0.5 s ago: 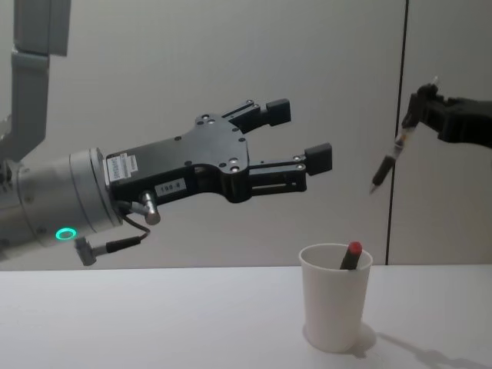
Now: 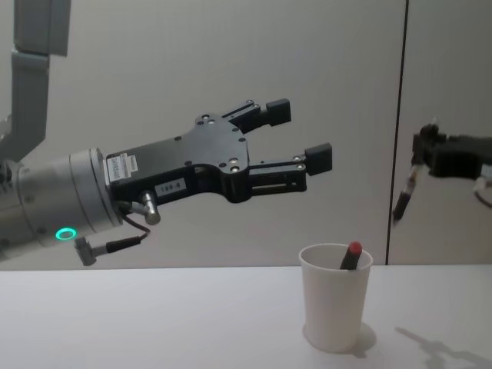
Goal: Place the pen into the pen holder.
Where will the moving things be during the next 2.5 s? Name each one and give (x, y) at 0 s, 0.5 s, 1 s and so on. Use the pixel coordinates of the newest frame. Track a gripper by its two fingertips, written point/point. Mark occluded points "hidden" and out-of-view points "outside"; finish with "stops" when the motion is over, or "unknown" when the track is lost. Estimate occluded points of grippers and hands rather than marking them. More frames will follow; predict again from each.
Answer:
clear pen with black grip: (414, 172) (397, 198) (388, 192) (363, 236) (335, 300) (335, 300)
black marker with red end: (340, 292) (340, 292) (340, 292) (333, 291) (323, 290) (324, 291)
right gripper: (418, 146)/(428, 134) (400, 170)/(410, 158) (393, 163)/(403, 152) (376, 171)/(395, 163) (351, 183)/(393, 179) (341, 188)/(396, 182)

